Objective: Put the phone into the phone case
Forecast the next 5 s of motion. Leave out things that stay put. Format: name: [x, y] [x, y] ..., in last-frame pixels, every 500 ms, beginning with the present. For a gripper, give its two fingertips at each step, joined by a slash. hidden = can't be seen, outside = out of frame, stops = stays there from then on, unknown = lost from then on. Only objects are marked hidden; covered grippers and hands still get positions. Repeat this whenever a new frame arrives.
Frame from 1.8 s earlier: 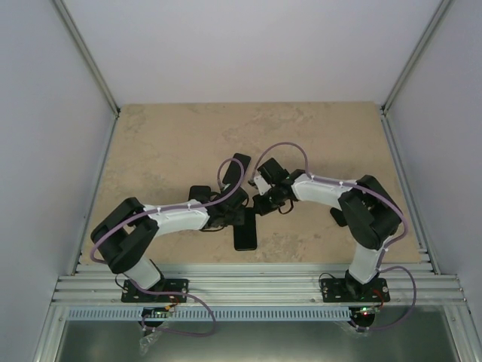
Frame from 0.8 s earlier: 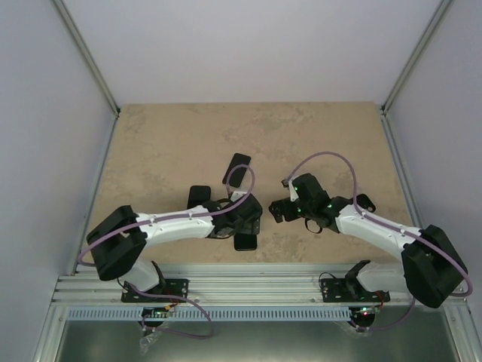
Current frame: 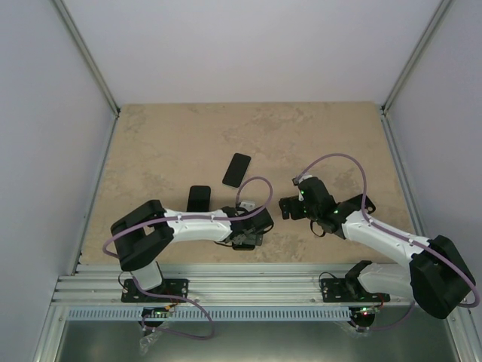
black cased phone: [244, 228] [243, 229] [243, 229] [242, 229] [242, 229] [241, 229] [241, 229] [240, 228] [227, 216] [221, 209] [221, 207]
robot's left gripper: [231, 230]/[257, 234] [226, 236]/[252, 240] [223, 238]/[248, 242] [225, 241]/[249, 245] [223, 241]/[247, 244] [224, 227]/[252, 231] [228, 225]/[254, 230] [230, 223]/[253, 228] [214, 209]/[235, 212] [211, 204]/[233, 206] [210, 202]/[235, 204]

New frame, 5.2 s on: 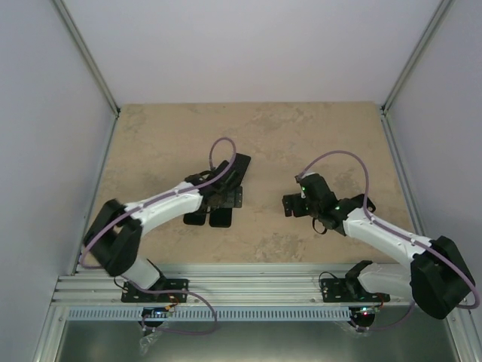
black phone case with camera cutout: [352, 210] [352, 210] [352, 210] [352, 210] [352, 208] [314, 211] [280, 217] [266, 222] stops
robot's left gripper: [211, 195]/[237, 197] [196, 174]/[226, 176] [179, 179]/[209, 182] [175, 177]/[206, 179] [171, 175]/[203, 176] [169, 175]/[200, 175] [165, 174]/[196, 173] [163, 174]/[194, 173] [162, 174]/[193, 172] [155, 173]/[187, 170] [147, 173]/[178, 167]
robot's right gripper: [283, 201]/[309, 196] [314, 193]/[336, 198] [340, 196]/[356, 205] [346, 196]/[352, 200] [345, 199]/[346, 199] [301, 201]/[301, 201] [265, 220]/[265, 220] [254, 227]/[254, 226] [239, 219]/[252, 204] [223, 185]/[245, 171] [218, 176]/[240, 163]

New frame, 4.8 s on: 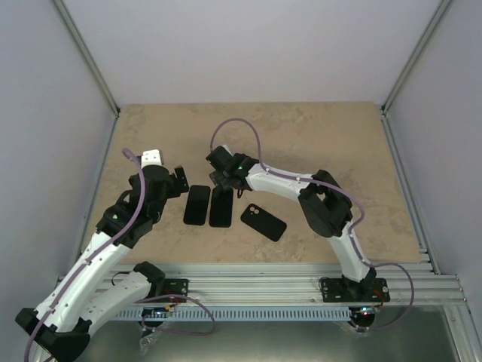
black phone with silver edge: [236, 170] [237, 170] [245, 166] [253, 163] [254, 162] [258, 168] [264, 180] [263, 191] [251, 194] [241, 196] [237, 196]
robot's left gripper: [148, 173]/[180, 167] [147, 173]/[179, 167] [149, 172]/[180, 167] [149, 172]/[180, 167] [150, 172]/[181, 167] [151, 173]/[182, 167] [163, 175]/[191, 168] [189, 183]/[211, 174] [215, 196]/[228, 187] [227, 195]/[232, 191] [229, 193]/[229, 193]
robot's right gripper: [219, 177]/[241, 163] [223, 177]/[244, 164] [243, 173]/[265, 163] [244, 171]/[267, 164] [241, 168]/[263, 163] [248, 172]/[266, 167] [255, 184]/[273, 180] [253, 194]/[271, 188] [242, 201]/[259, 191] [232, 206]/[248, 193] [230, 207]/[246, 194]

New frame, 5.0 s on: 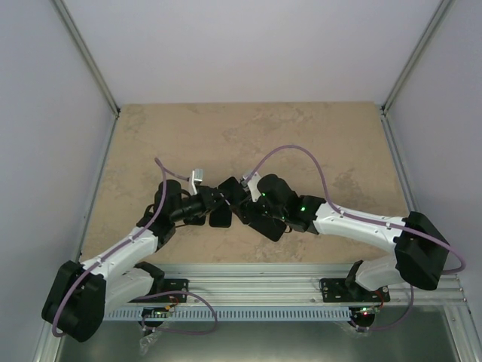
black phone with silver edge: [237, 196] [231, 196] [214, 189] [212, 189] [213, 190] [216, 191] [245, 184] [272, 185] [288, 197] [289, 206] [281, 209]
robot's left gripper: [229, 193]/[229, 193] [221, 193]/[221, 193] [200, 188]/[200, 188] [198, 190]/[198, 190] [198, 190]/[198, 190] [201, 189]/[201, 189] [209, 190]/[213, 187] [228, 199]/[243, 195] [236, 204]/[250, 205] [243, 208]/[246, 209] [242, 211]/[243, 211]
robot's right gripper: [230, 207]/[246, 194] [230, 206]/[247, 192] [236, 207]/[252, 195] [227, 208]/[236, 200] [225, 202]/[228, 197] [228, 198]/[229, 197] [255, 193]/[255, 193] [285, 191]/[286, 191] [296, 205]/[297, 206] [296, 212]/[298, 212] [288, 213]/[289, 213]

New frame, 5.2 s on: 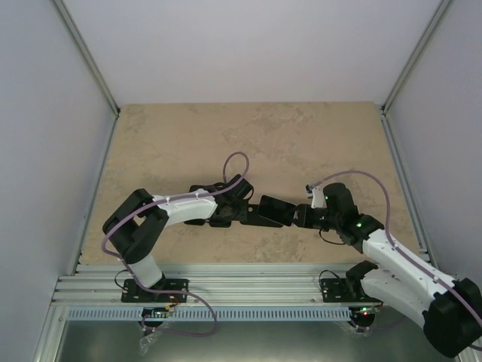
black phone with silver edge: [277, 210] [269, 210] [263, 212] [261, 213] stops
robot's left gripper: [238, 212]/[242, 213] [233, 212]/[243, 210] [237, 213]/[247, 211] [238, 214]/[247, 212] [239, 213]/[246, 212] [238, 214]/[245, 213] [239, 216]/[244, 215] [239, 216]/[244, 215] [237, 216]/[243, 215] [236, 215]/[243, 214] [228, 217]/[244, 215]
robot's right gripper: [285, 214]/[287, 214] [279, 211]/[280, 211] [273, 213]/[275, 214] [270, 214]/[271, 215] [268, 213]/[271, 215] [269, 212]/[278, 215] [275, 217]/[287, 217] [276, 221]/[281, 220] [276, 221]/[280, 220] [275, 222]/[281, 221] [261, 202]/[275, 197]

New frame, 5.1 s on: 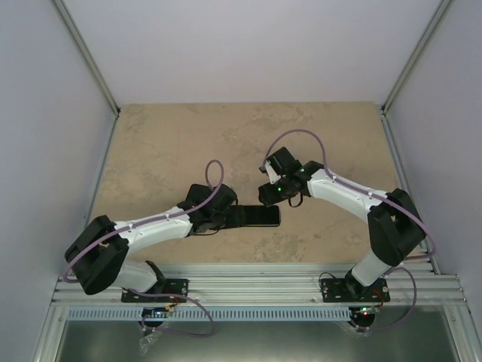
robot's left gripper: [230, 219]/[246, 217] [240, 232]/[262, 230] [245, 224]/[267, 221] [246, 218]/[268, 217] [236, 218]/[258, 216] [241, 215]/[262, 211] [246, 207]/[267, 203] [242, 219]/[259, 216] [249, 224]/[261, 223] [249, 225]/[261, 223] [245, 220]/[260, 218]
robot's right gripper: [260, 200]/[274, 194] [255, 203]/[270, 196] [261, 215]/[275, 210] [266, 219]/[280, 216] [267, 223]/[282, 219] [267, 217]/[281, 214] [263, 232]/[274, 229] [272, 228]/[276, 227] [271, 230]/[272, 230] [271, 231]/[272, 231] [268, 221]/[273, 220]

